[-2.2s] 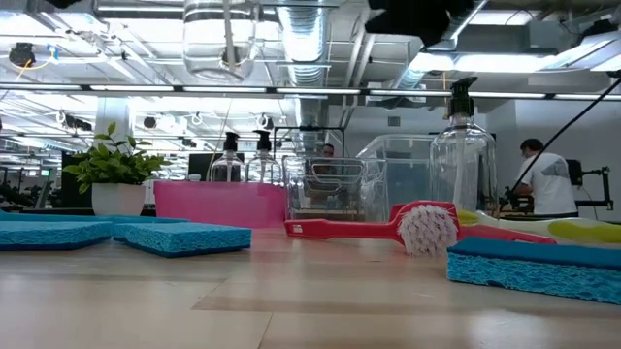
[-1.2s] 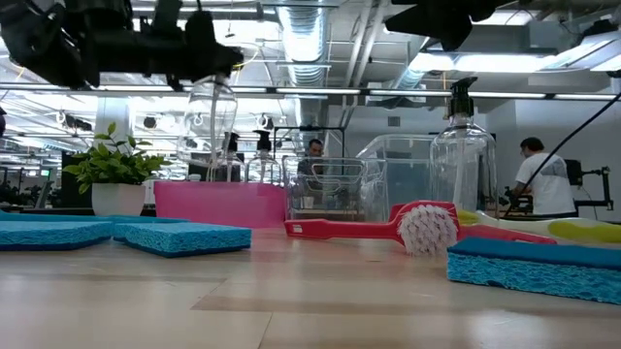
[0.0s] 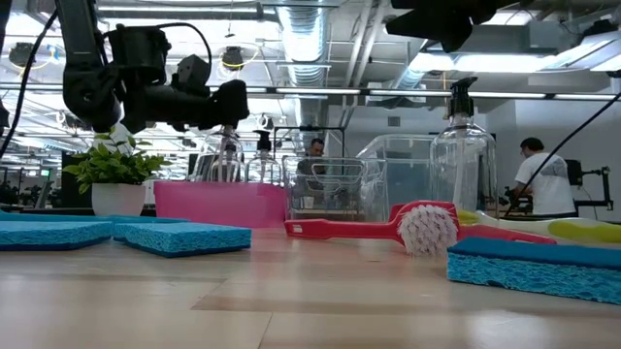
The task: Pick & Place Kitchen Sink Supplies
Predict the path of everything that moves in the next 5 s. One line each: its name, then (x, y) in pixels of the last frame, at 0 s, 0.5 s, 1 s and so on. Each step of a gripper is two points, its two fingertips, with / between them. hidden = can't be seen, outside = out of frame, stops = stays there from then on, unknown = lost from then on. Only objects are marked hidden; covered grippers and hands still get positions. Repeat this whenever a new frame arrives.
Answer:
clear pump bottle: (215, 160) (215, 163) (216, 165) (218, 165) (219, 166) (221, 167) (222, 168) (222, 168) (223, 169) stops
left gripper: (221, 117)/(238, 118) (223, 121)/(239, 122) (223, 122)/(240, 123) (224, 121)/(242, 122) (224, 123)/(246, 122) (223, 126)/(252, 123) (222, 128)/(255, 124) (222, 128)/(256, 124) (222, 131)/(256, 128) (222, 136)/(257, 135) (222, 139)/(256, 139)
right gripper: (385, 27)/(390, 3) (385, 27)/(390, 3) (385, 27)/(390, 3) (385, 27)/(390, 3) (385, 27)/(390, 3) (385, 27)/(390, 3) (385, 27)/(390, 3) (384, 28)/(389, 4) (381, 34)/(385, 10) (375, 44)/(377, 22) (372, 50)/(373, 30)

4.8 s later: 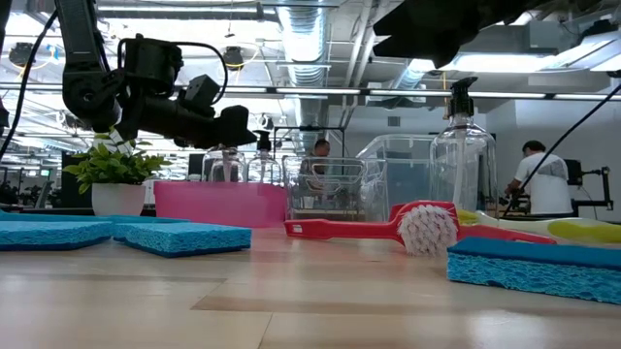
left gripper: (222, 139)/(257, 139) (221, 139)/(255, 140) (219, 140)/(252, 141) (217, 140)/(248, 140) (212, 129)/(245, 130) (211, 93)/(246, 99) (216, 43)/(250, 58) (258, 10)/(253, 31) (251, 0)/(254, 18) stops
right gripper: (372, 50)/(373, 30) (372, 50)/(373, 30) (373, 50)/(374, 30) (373, 50)/(374, 30) (373, 50)/(374, 30) (371, 46)/(373, 23) (370, 34)/(378, 6) (384, 0)/(405, 0) (425, 5)/(446, 1) (488, 28)/(508, 7) (502, 48)/(514, 28)

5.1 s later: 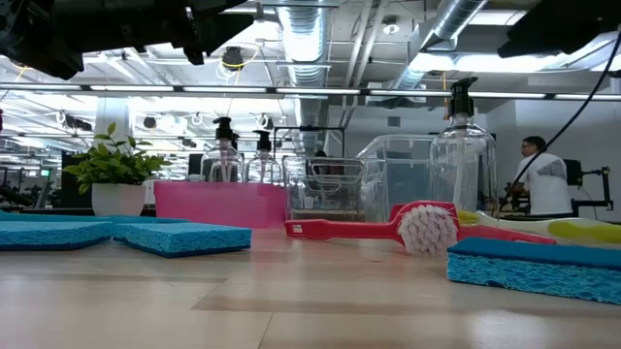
right gripper: (498, 52)/(507, 34) (496, 85)/(502, 77) (504, 95)/(509, 88) (515, 99)/(520, 92) (525, 104)/(531, 96) (519, 101)/(524, 92) (513, 98)/(518, 89) (506, 97)/(511, 87) (499, 103)/(502, 97) (495, 106)/(494, 100) (493, 115)/(482, 107)

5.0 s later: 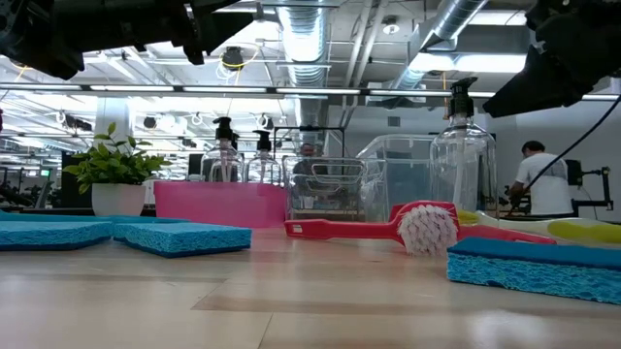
right gripper: (493, 115)/(482, 107) (493, 115)/(482, 107) (489, 112)/(481, 103) (487, 116)/(479, 108) (484, 112)/(476, 103) (482, 109)/(474, 100) (473, 116)/(467, 108) (463, 126)/(459, 119) (458, 120)/(454, 114) (451, 119)/(447, 112) (446, 120)/(442, 112)

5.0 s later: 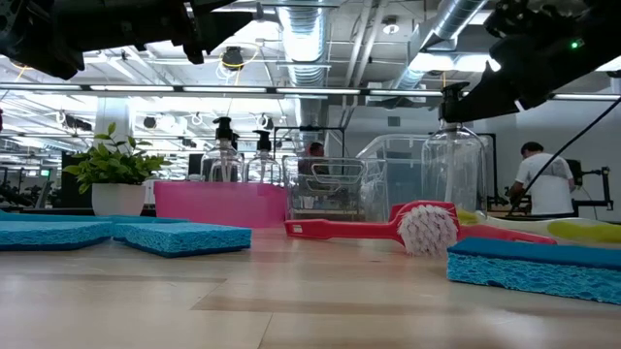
clear pump bottle: (454, 162) (453, 161) (441, 162) (430, 163) (424, 163) (424, 163) (422, 163) stops
right gripper: (446, 120)/(442, 112) (445, 119)/(441, 111) (445, 117)/(441, 111) (448, 117)/(441, 111) (448, 117)/(437, 109) (443, 116)/(430, 107) (409, 131)/(411, 121) (399, 123)/(408, 115) stops

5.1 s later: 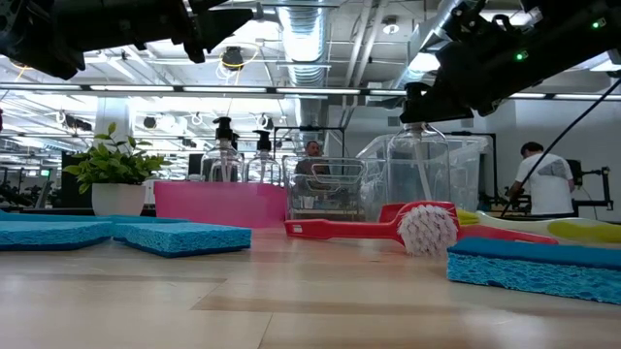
clear pump bottle: (418, 160) (415, 157) (414, 157) (411, 154) (408, 148) (405, 144) (403, 144) (404, 147) (414, 150) (423, 153) (428, 157)
left gripper: (248, 0)/(253, 13) (248, 0)/(253, 13) (248, 0)/(254, 5) (249, 0)/(256, 0) (251, 0)/(258, 0) (253, 0)/(260, 0) (294, 0)/(297, 2) (362, 3)/(357, 26) (394, 30)/(380, 60) (398, 51)/(381, 77) (399, 57)/(381, 81)
right gripper: (400, 119)/(407, 112) (397, 114)/(404, 108) (396, 114)/(403, 108) (395, 110)/(401, 103) (390, 101)/(397, 95) (388, 96)/(394, 90) (386, 93)/(393, 88) (383, 84)/(389, 85) (377, 82)/(383, 86) (373, 87)/(380, 89) (373, 92)/(378, 93)

